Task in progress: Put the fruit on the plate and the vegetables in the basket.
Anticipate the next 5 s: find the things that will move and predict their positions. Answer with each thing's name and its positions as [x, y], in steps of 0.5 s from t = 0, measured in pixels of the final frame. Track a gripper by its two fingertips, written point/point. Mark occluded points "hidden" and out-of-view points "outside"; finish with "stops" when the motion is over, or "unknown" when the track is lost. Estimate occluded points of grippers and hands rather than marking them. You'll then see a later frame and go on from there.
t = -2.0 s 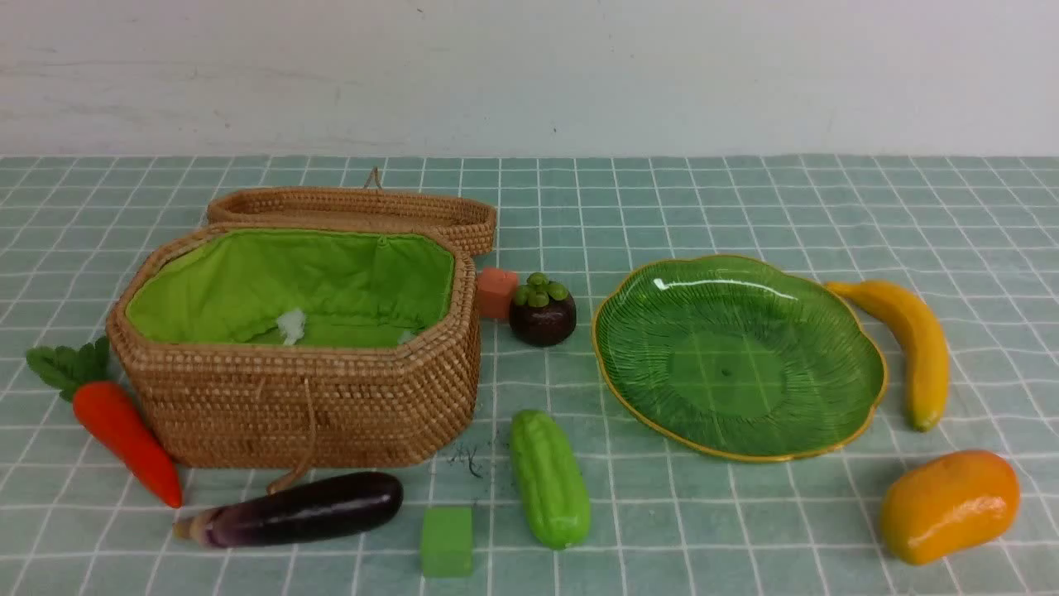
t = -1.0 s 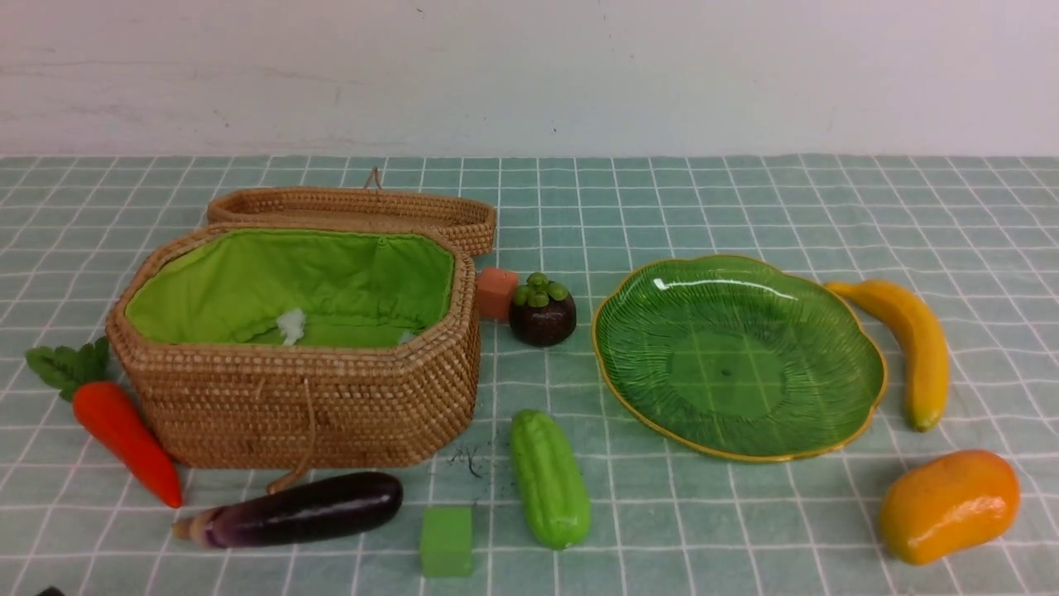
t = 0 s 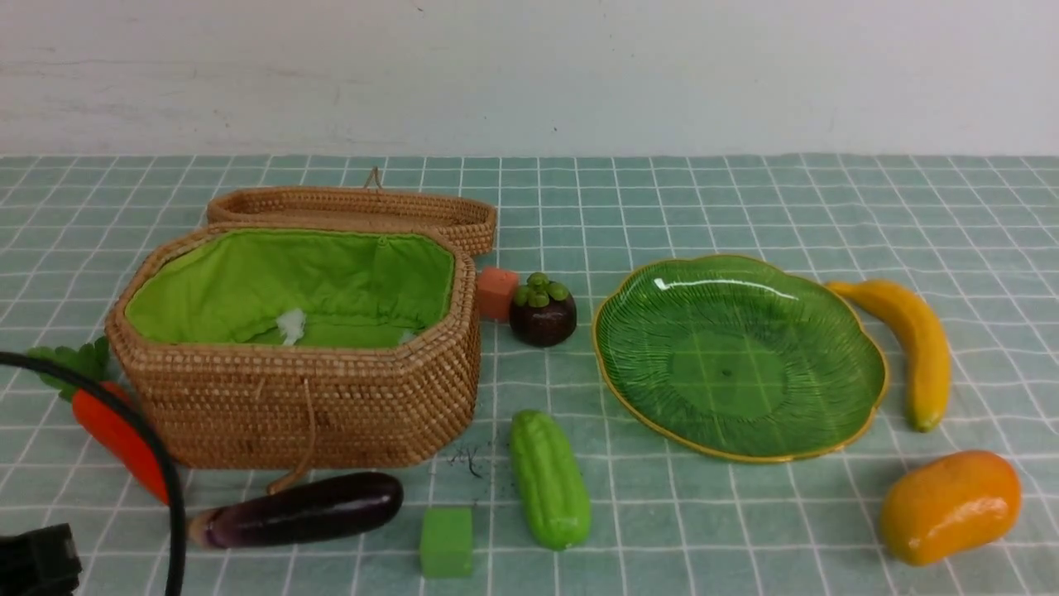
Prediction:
orange carrot: [109, 422] [109, 422] [109, 422] [109, 422] [109, 422] [108, 424] [106, 425] [103, 435] [76, 419] [171, 212] [236, 178]
robot's left gripper: [53, 579]/[53, 579] outside [20, 447]/[33, 437] [39, 453]/[97, 400] [37, 431]/[90, 378] [41, 432]/[91, 377] [45, 440]/[96, 385] [58, 453]/[104, 401] [36, 417]/[77, 378] [18, 144]/[86, 149] [384, 149]/[400, 201]

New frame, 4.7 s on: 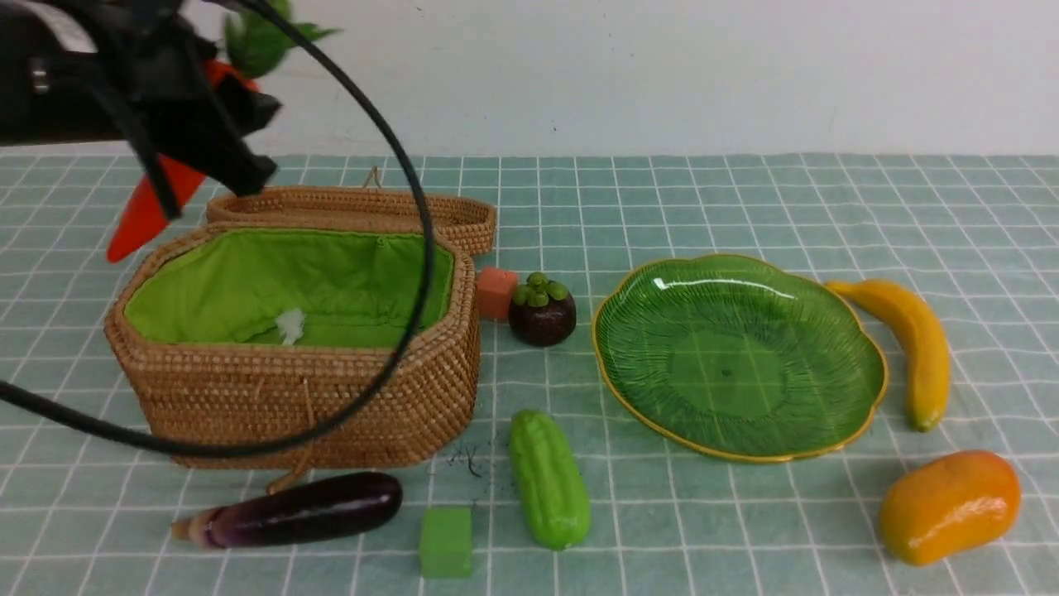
orange carrot: [209, 129] [254, 210] [309, 289] [351, 336] stops
purple eggplant: [295, 512] [295, 512] [295, 512] [295, 512] [295, 512] [295, 513] [287, 515] [267, 514] [246, 506] [243, 415] [280, 359]
robot's left gripper: [234, 67]/[280, 114] [378, 185]/[384, 235] [348, 218]/[355, 286] [288, 283]/[295, 289] [256, 511]/[281, 552] [288, 482]/[315, 554] [299, 498]/[312, 560] [293, 482]/[306, 532] [232, 496]/[248, 550] [208, 238]/[239, 295] [296, 218]/[309, 267]

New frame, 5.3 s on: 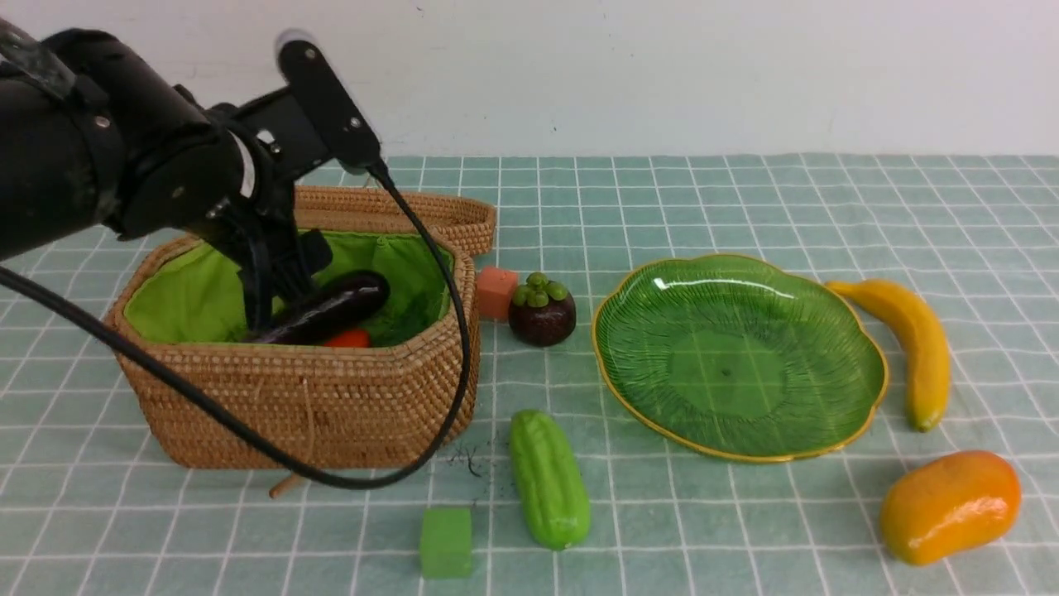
dark purple mangosteen: [541, 311] [541, 311] [541, 311] [541, 311] [535, 306] [534, 306] [539, 308] [538, 322] [542, 352] [527, 362] [516, 369]
robot's left gripper: [245, 175]/[301, 256] [493, 268]/[493, 268] [541, 251]/[590, 290] [549, 260]/[582, 311] [536, 261]/[568, 310] [536, 276]/[563, 318] [542, 278]/[569, 319] [566, 274]/[566, 274] [566, 277]/[566, 277] [562, 253]/[562, 253] [543, 279]/[547, 284]

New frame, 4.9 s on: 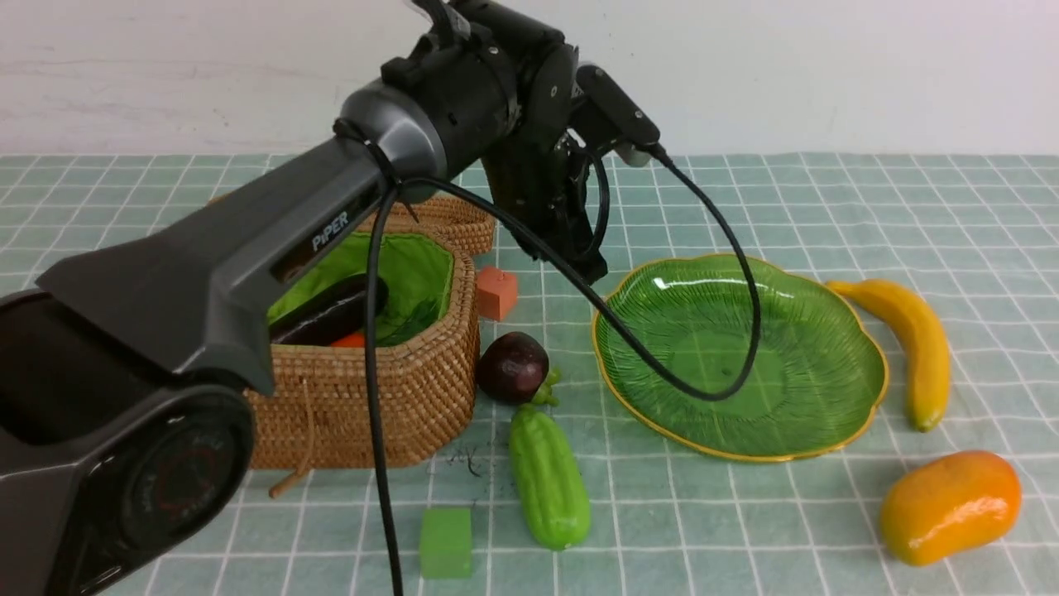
dark purple mangosteen: [516, 369] [516, 369] [508, 375] [502, 378] [508, 374] [511, 372] [508, 374] [508, 370] [524, 351] [613, 293] [721, 367]
robot's left gripper: [552, 249]/[552, 249] [518, 300]/[561, 339] [510, 332]/[555, 375] [512, 331]/[549, 369] [531, 294]/[541, 347] [476, 323]/[481, 379] [534, 333]/[525, 396] [527, 332]/[516, 394] [523, 333]/[514, 391] [656, 229]/[679, 291] [712, 315]/[747, 367]

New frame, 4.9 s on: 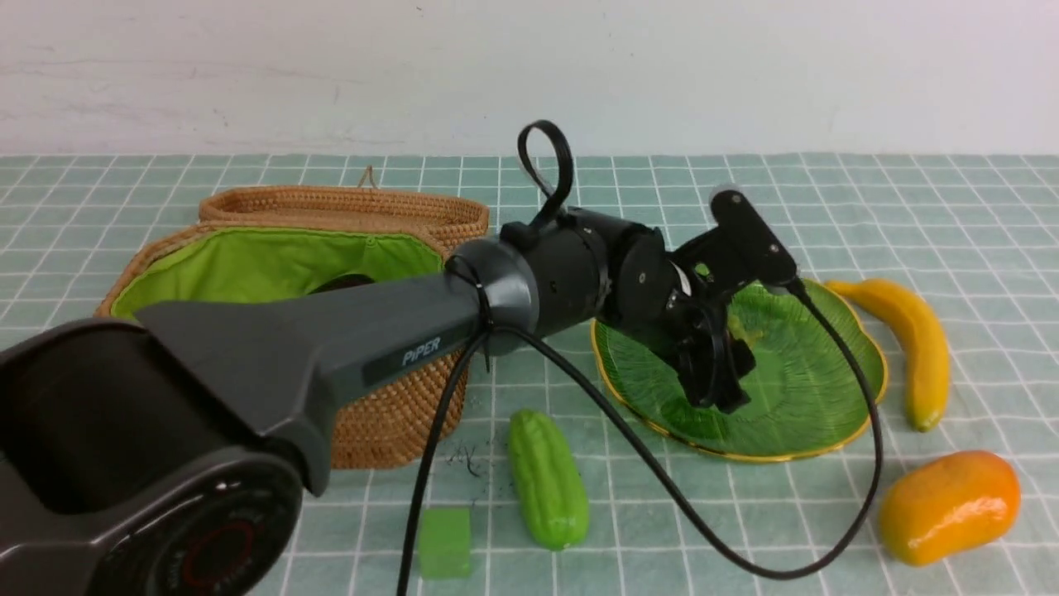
dark purple mangosteen: [717, 363] [738, 383] [766, 402] stops
green cucumber: [549, 478] [549, 478] [549, 478] [549, 478] [548, 473] [553, 478] [347, 207] hidden hidden hidden hidden
robot's left gripper: [710, 320]/[745, 372] [705, 296]/[752, 362] [613, 324]/[613, 324] [565, 469]/[587, 480] [516, 456]/[594, 483] [526, 463]/[583, 484] [347, 177]/[380, 240] [283, 199]/[302, 262] [270, 155]/[306, 190] [179, 309]/[179, 309] outside
robot's right gripper: outside outside outside outside outside outside outside outside outside [983, 416]/[1020, 405] [983, 434]/[1048, 457]

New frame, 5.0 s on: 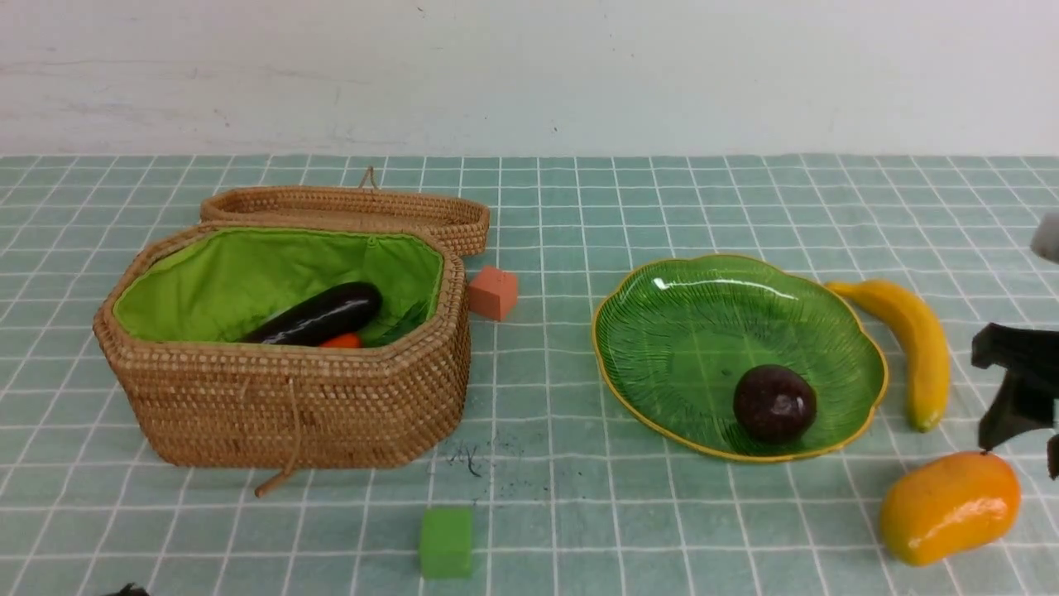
orange mango: [950, 505] [961, 497] [1016, 412] [898, 314] [733, 315] [695, 334] [710, 318] [731, 319] [712, 330] [687, 341] [659, 318]
yellow banana: [913, 343] [913, 343] [913, 343] [913, 343] [913, 343] [916, 343] [920, 344] [931, 336] [866, 341] [788, 349] [786, 348]
robot's left gripper: outside outside outside [152, 538]/[152, 538] [158, 552]/[158, 552] [164, 574]/[164, 575] [163, 574]/[165, 576] [163, 574]/[165, 576] [163, 573]/[166, 577] [149, 551]/[155, 558] [181, 594]/outside
robot's right gripper: [983, 434]/[1048, 457] [909, 487]/[1000, 528] [935, 495]/[1011, 512] [853, 277]/[921, 284] [679, 332]/[735, 332] [787, 281]/[853, 277] [908, 342]/[964, 351] [913, 355]/[950, 360] [825, 343]/[861, 349] [856, 282]/[925, 288] outside

